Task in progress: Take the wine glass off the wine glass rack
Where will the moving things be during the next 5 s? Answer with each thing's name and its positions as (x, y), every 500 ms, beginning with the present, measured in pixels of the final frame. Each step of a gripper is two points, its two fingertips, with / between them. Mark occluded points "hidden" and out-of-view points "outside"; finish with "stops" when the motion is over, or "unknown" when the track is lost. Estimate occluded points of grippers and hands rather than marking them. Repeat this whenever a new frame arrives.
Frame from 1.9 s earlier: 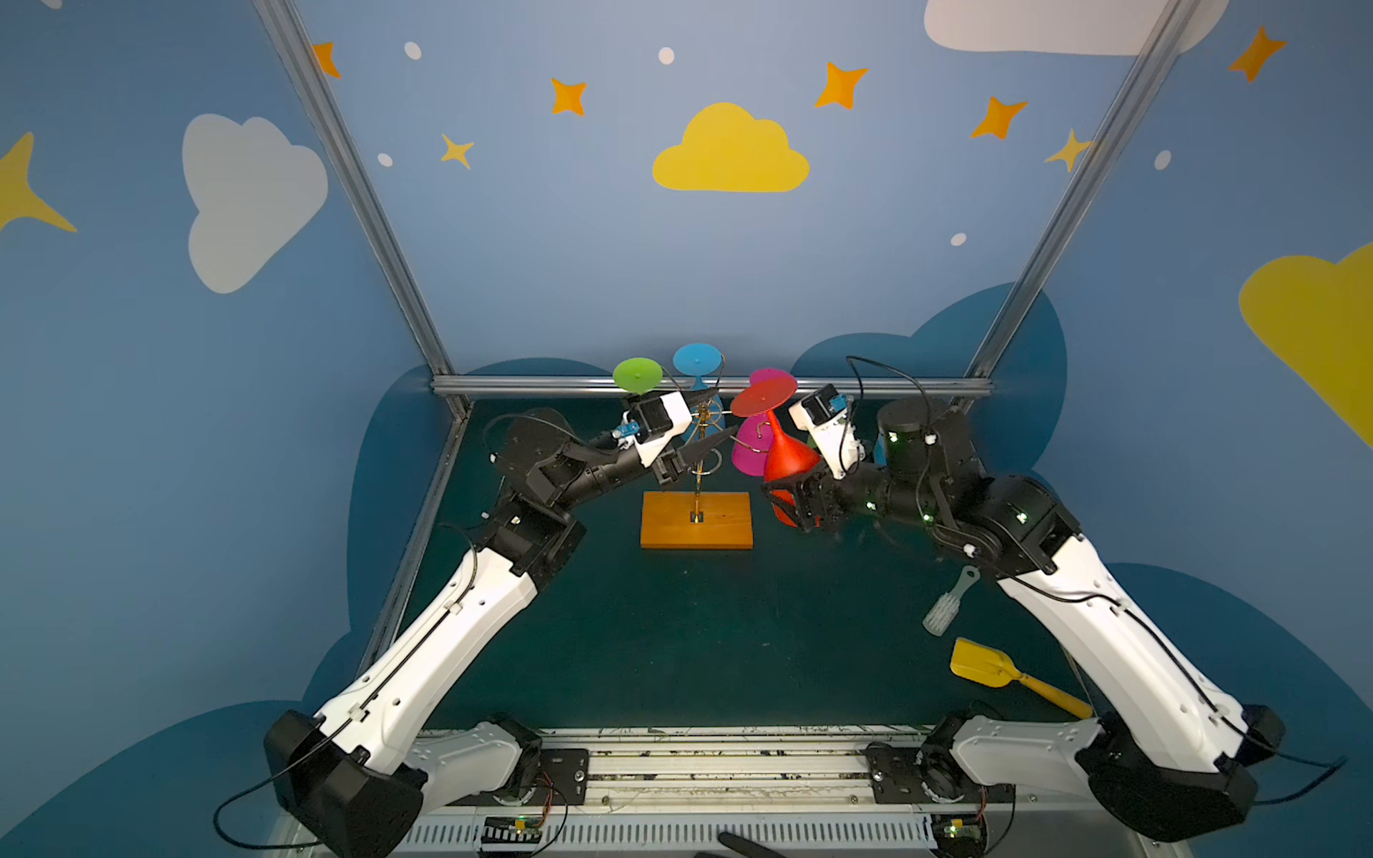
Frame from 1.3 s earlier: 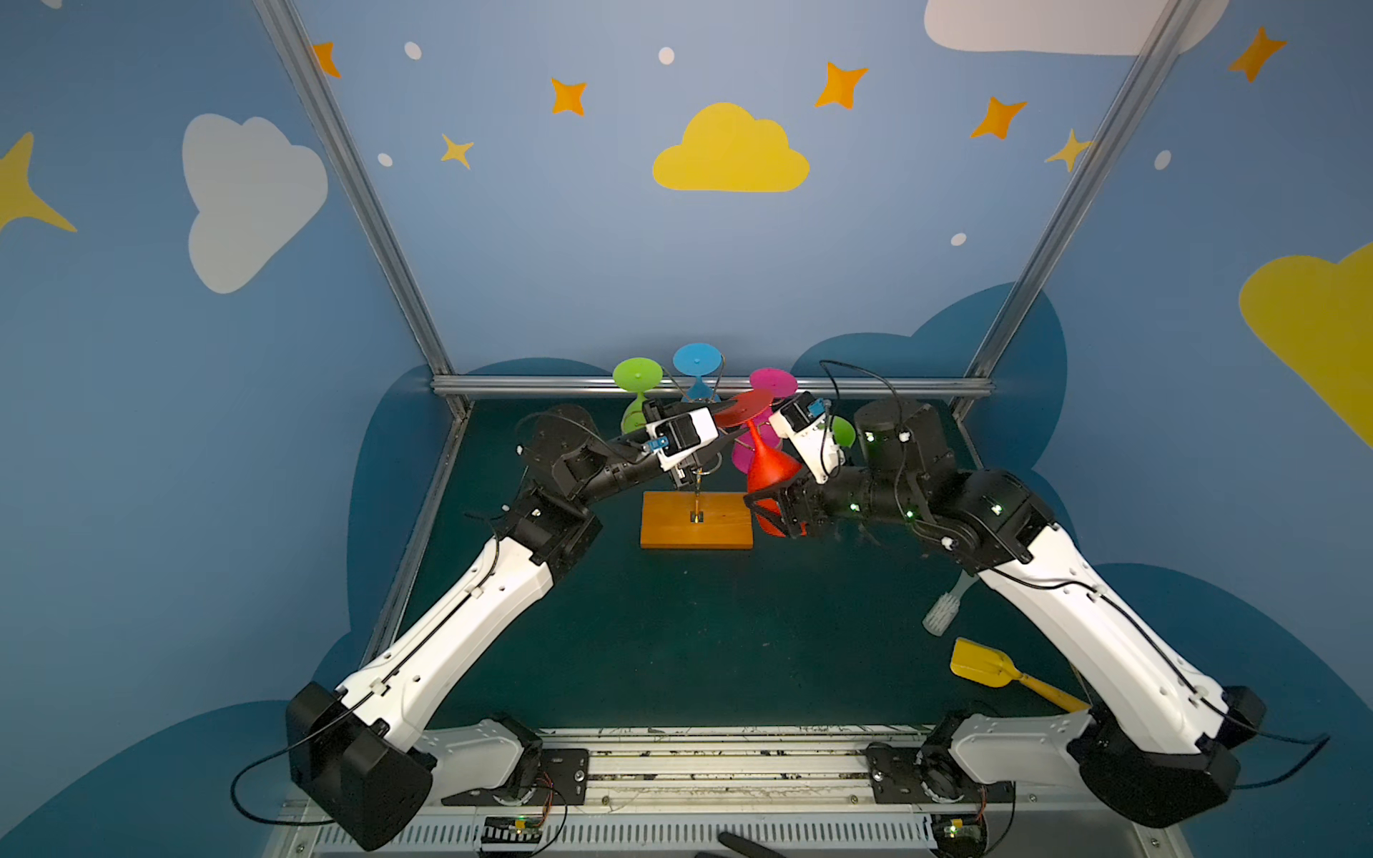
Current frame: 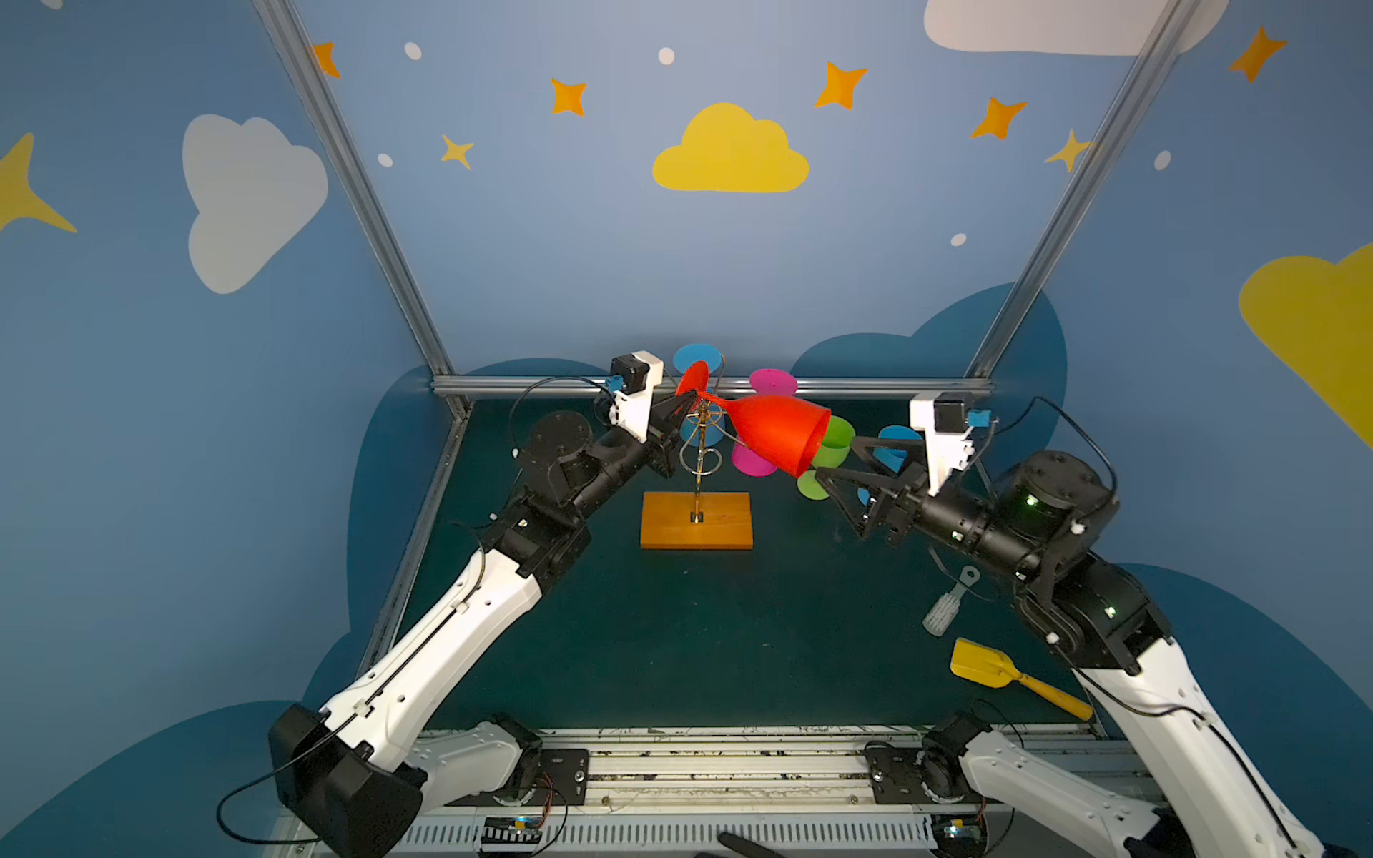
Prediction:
red wine glass: (764, 425) (762, 424) (764, 429) (807, 418) (925, 500) (931, 516) (937, 532) (941, 500) (945, 474) stops
left gripper: (695, 399)/(689, 393) (697, 401)/(690, 395) (701, 408)/(695, 401) (706, 416)/(656, 397) (607, 388)/(536, 382) (587, 394)/(517, 394) (566, 399)/(498, 405) (558, 401)/(488, 407) stops
right gripper: (815, 474)/(854, 442) (830, 460)/(855, 439) (809, 435)/(815, 427) (854, 431)/(860, 423) (972, 511)/(978, 504) (962, 516)/(969, 509) (952, 521)/(959, 515) (956, 485)/(962, 479) (959, 457)/(966, 450) stops

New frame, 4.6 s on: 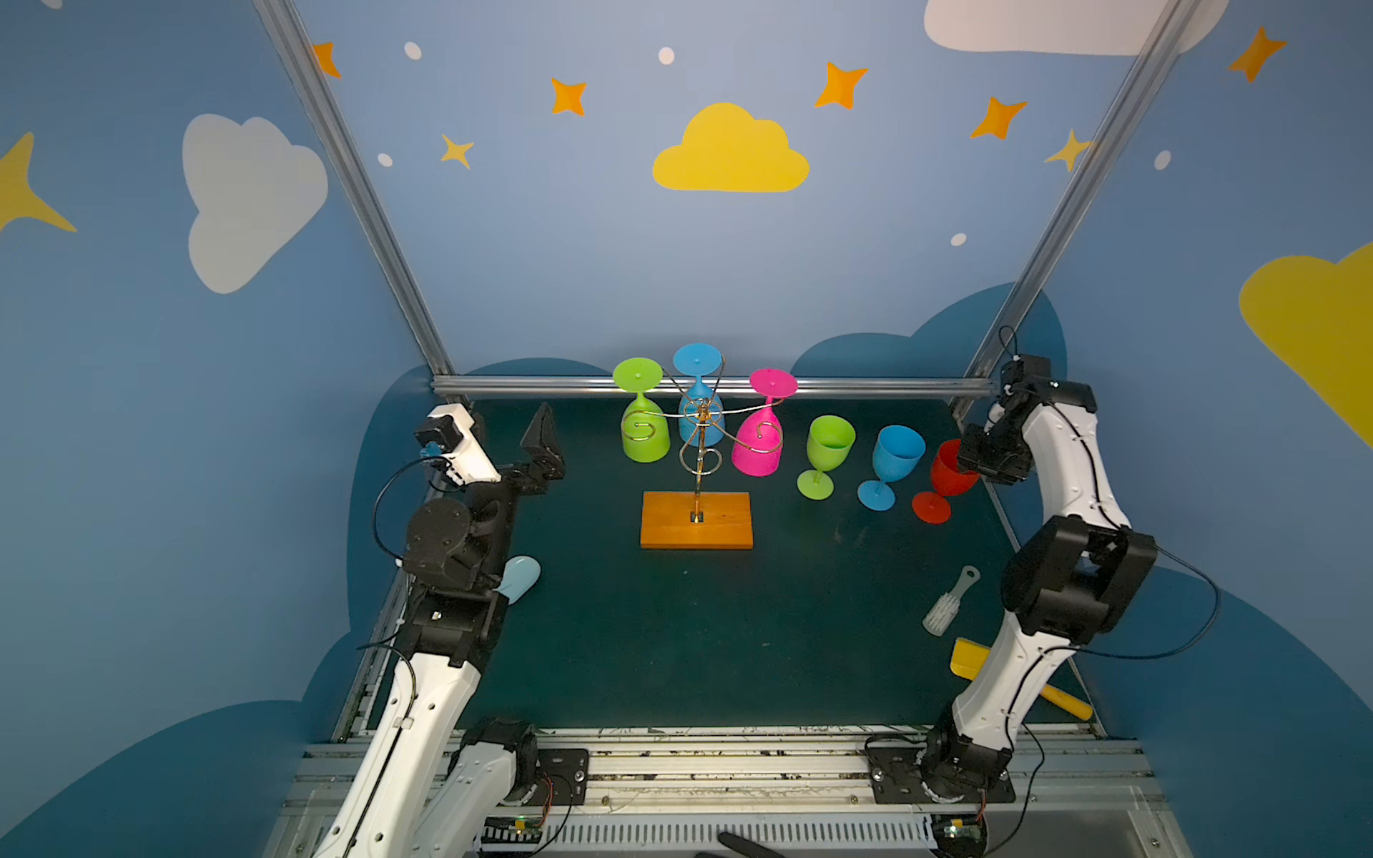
green wine glass: (644, 416) (644, 416) (644, 416) (644, 416) (644, 416) (644, 416) (644, 414) (638, 411) (634, 404) (640, 395) (649, 388)
left gripper: (549, 403)/(481, 408) (551, 399)/(483, 403) (570, 397)/(533, 393) (588, 395)/(584, 382) (614, 379)/(609, 368) (637, 373)/(633, 363) (636, 372)/(632, 364) (630, 371)/(626, 365) (626, 370)/(622, 363) (631, 365)/(627, 358) (639, 358)/(635, 351)
right gripper: (959, 459)/(968, 450) (957, 465)/(974, 444) (911, 493)/(931, 476) (865, 521)/(888, 508) (831, 526)/(858, 513) stops

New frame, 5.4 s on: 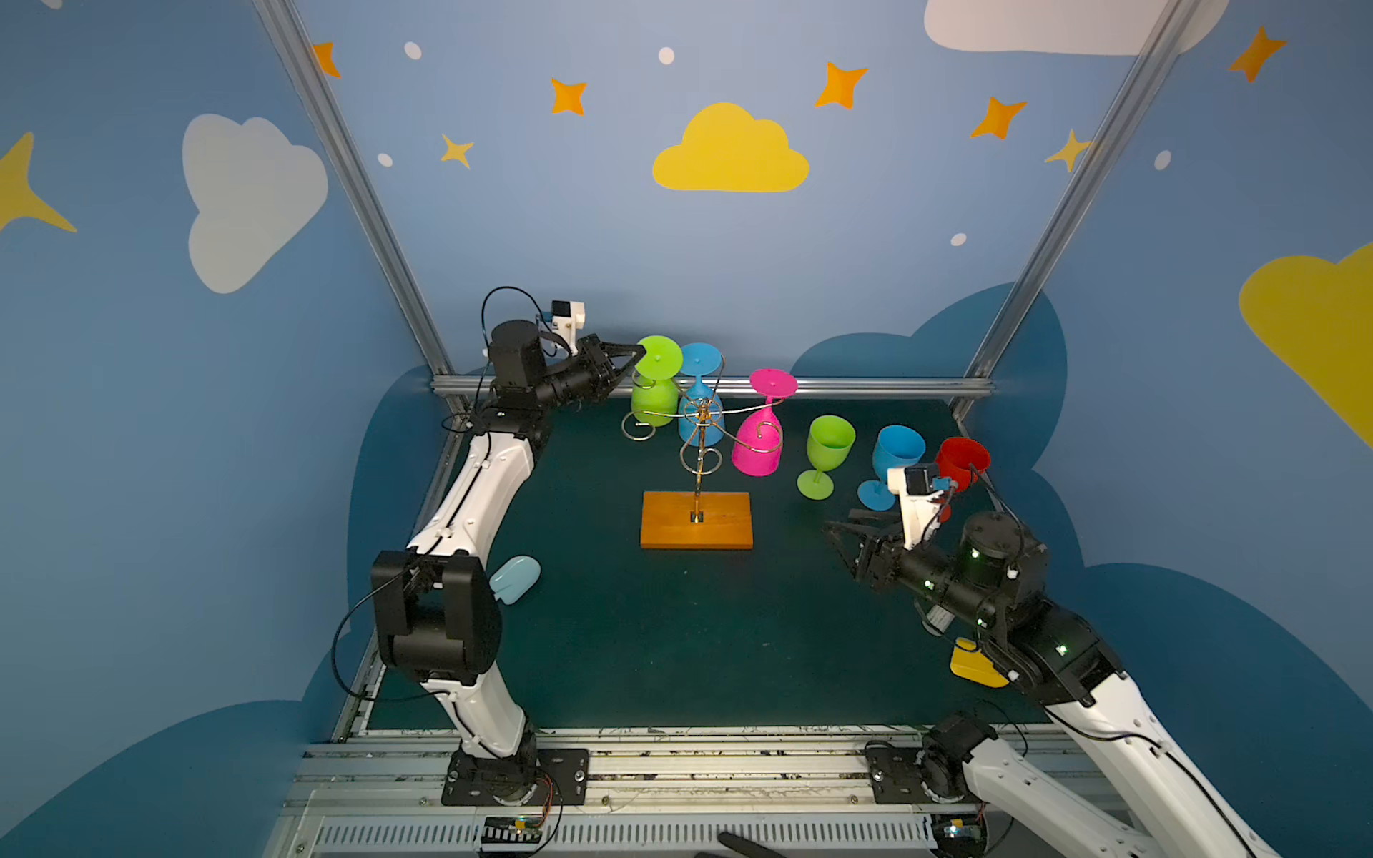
green wine glass: (656, 382) (659, 397) (626, 412) (554, 390) (556, 359) (639, 375) (707, 402) (749, 427) (753, 429) (755, 427) (764, 431)
left gripper: (646, 352)/(641, 345) (648, 369)/(644, 363) (616, 386)/(611, 380) (529, 367)/(523, 361) (520, 337)/(513, 331) (603, 346)/(598, 338) (674, 365)/(671, 357) (723, 386)/(721, 378) stops
right gripper: (824, 526)/(850, 513) (826, 526)/(852, 513) (832, 528)/(856, 513) (824, 514)/(851, 497) (807, 484)/(834, 456) (791, 470)/(820, 431) (770, 468)/(804, 421) (742, 463)/(783, 414) (732, 459)/(779, 418) (731, 458)/(779, 423) (738, 463)/(783, 438)

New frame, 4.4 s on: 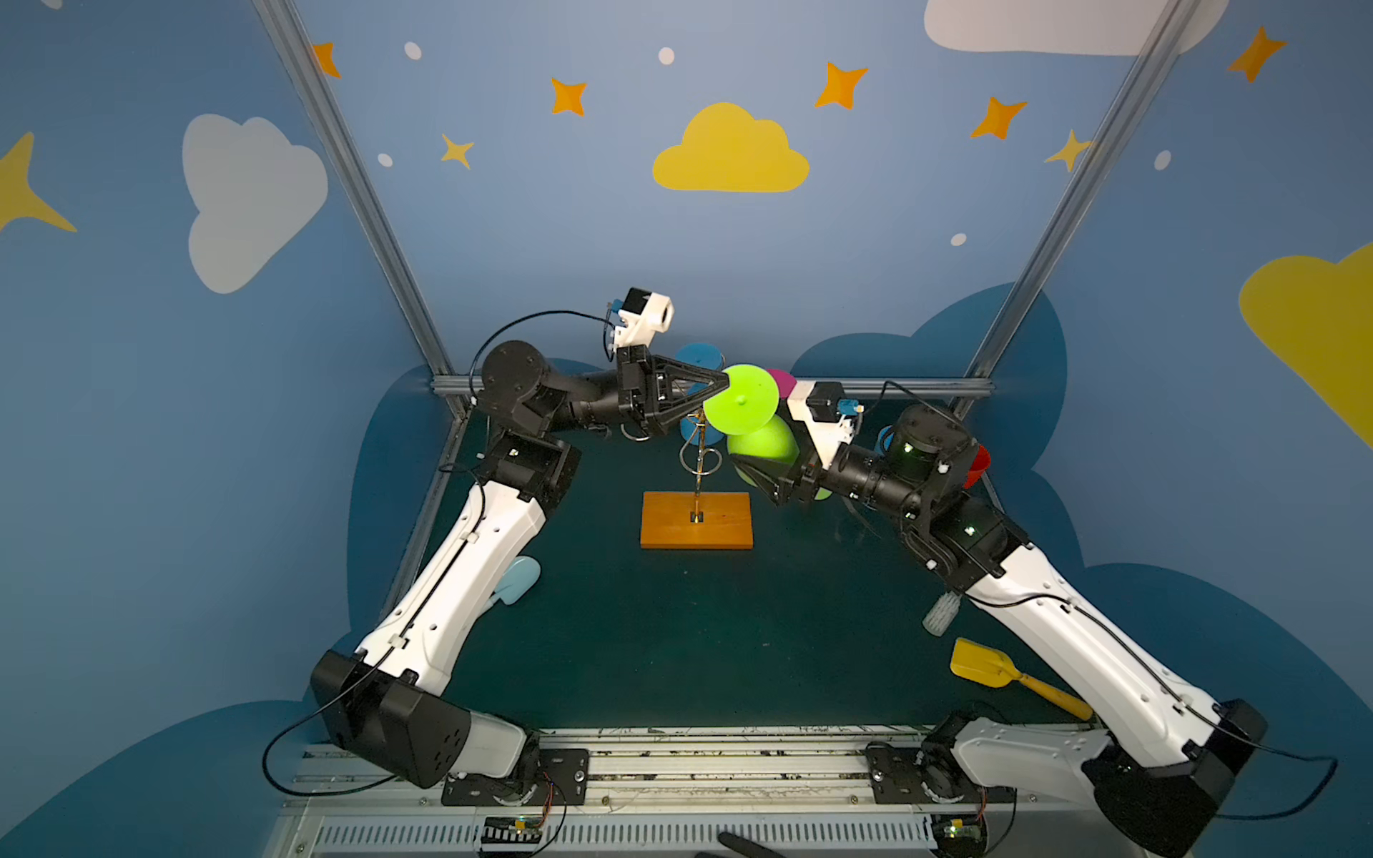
green wine glass: (753, 427) (762, 429) (773, 441) (785, 454) (788, 464) (779, 471) (770, 478) (779, 446) stops
left gripper: (732, 384)/(729, 375) (732, 382)/(729, 369) (736, 401)/(726, 380) (740, 420)/(723, 392) (740, 429)/(721, 400) (735, 422)/(721, 403) (729, 416)/(721, 405) (703, 422)/(695, 416) (701, 418)/(693, 414) (703, 420)/(691, 413) (710, 427)/(680, 406)
right gripper: (729, 457)/(779, 420) (736, 461)/(781, 435) (748, 469)/(790, 448) (761, 478)/(799, 460) (764, 483)/(801, 469) (755, 485)/(793, 471) (747, 487)/(785, 474) (796, 473)/(848, 441) (848, 472)/(881, 446) (809, 453)/(836, 437) (818, 446)/(830, 436)

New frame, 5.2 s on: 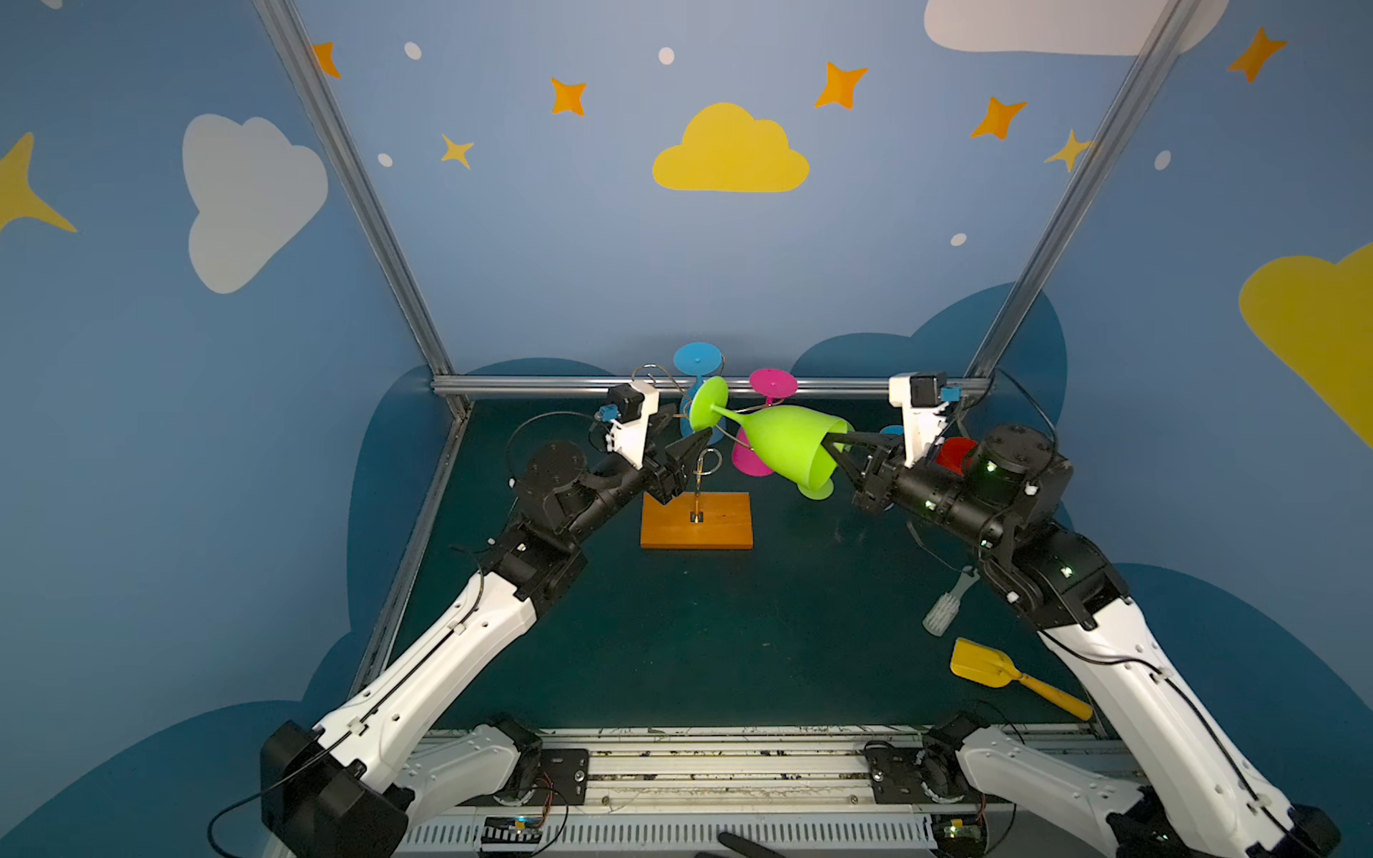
green wine glass: (781, 438) (891, 478) (881, 513) (841, 529) (828, 513) stops
left gripper: (712, 429)/(676, 403) (624, 429)/(560, 424) (569, 438)/(501, 442) (539, 446)/(473, 455) stops
right gripper: (822, 444)/(828, 435) (937, 486)/(943, 479) (917, 510)/(923, 504) (863, 515)/(870, 509) (843, 495)/(849, 489) (832, 482)/(840, 473) (832, 469)/(843, 456) (832, 431)/(846, 416) (809, 398)/(814, 387) (796, 380)/(796, 368) (779, 379)/(781, 372)

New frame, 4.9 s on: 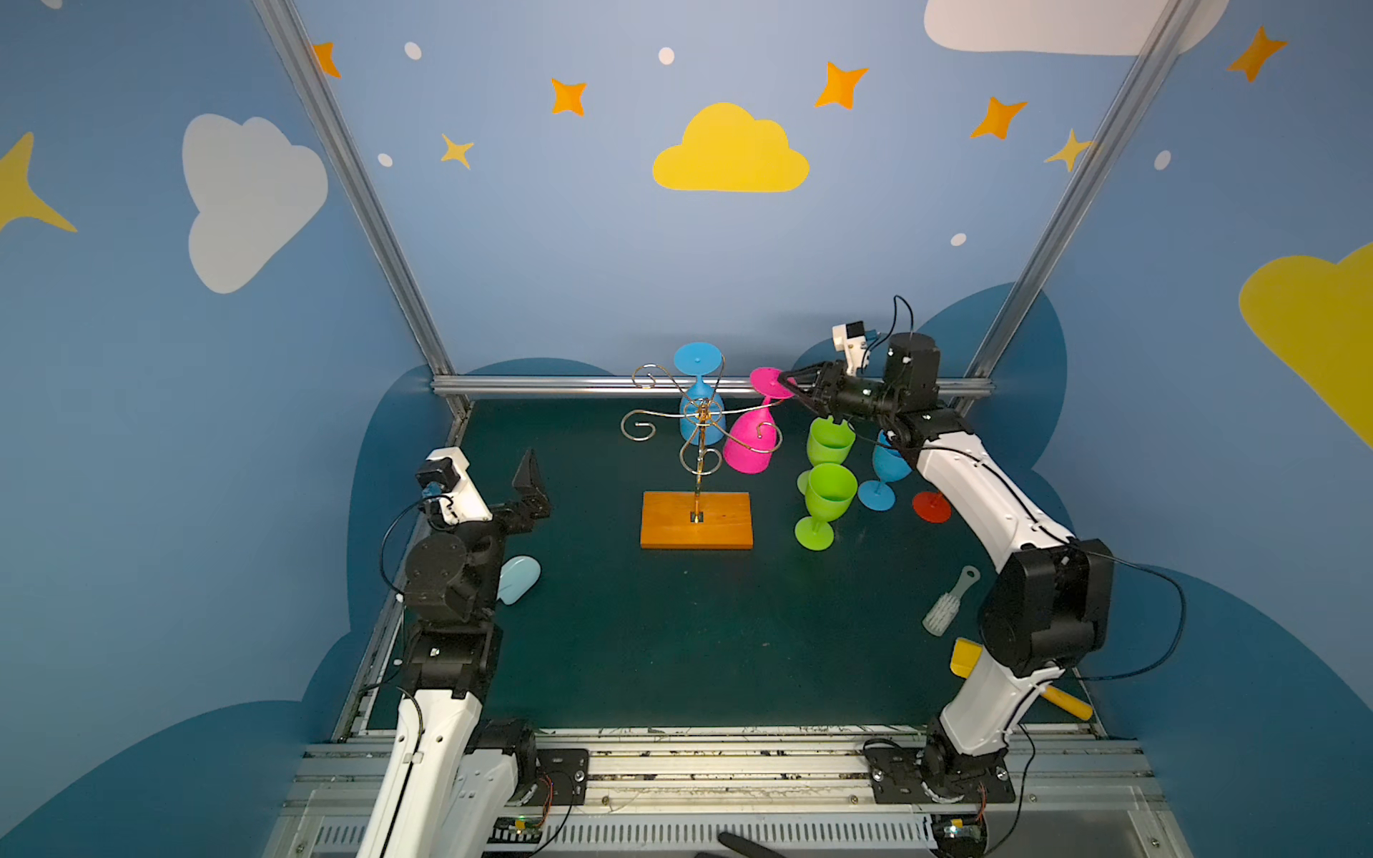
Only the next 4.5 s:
pink wine glass: (755, 425) (768, 405) (766, 403) (770, 412) (749, 418) (742, 400) (762, 389) (805, 381) (828, 392) (810, 420)
left gripper: (530, 448)/(463, 455) (530, 448)/(463, 455) (530, 448)/(463, 455) (530, 448)/(463, 455) (528, 448)/(461, 455) (528, 448)/(461, 455) (527, 448)/(461, 455) (541, 446)/(480, 449) (616, 444)/(576, 434) (715, 452)/(695, 432)
right gripper: (779, 380)/(781, 373) (781, 373)/(783, 367) (783, 369)/(785, 363) (787, 380)/(789, 373) (762, 388)/(764, 382) (755, 368)/(757, 361) (776, 358)/(778, 351) (819, 356)/(822, 349) (840, 379)/(845, 370) (820, 415)/(824, 406)

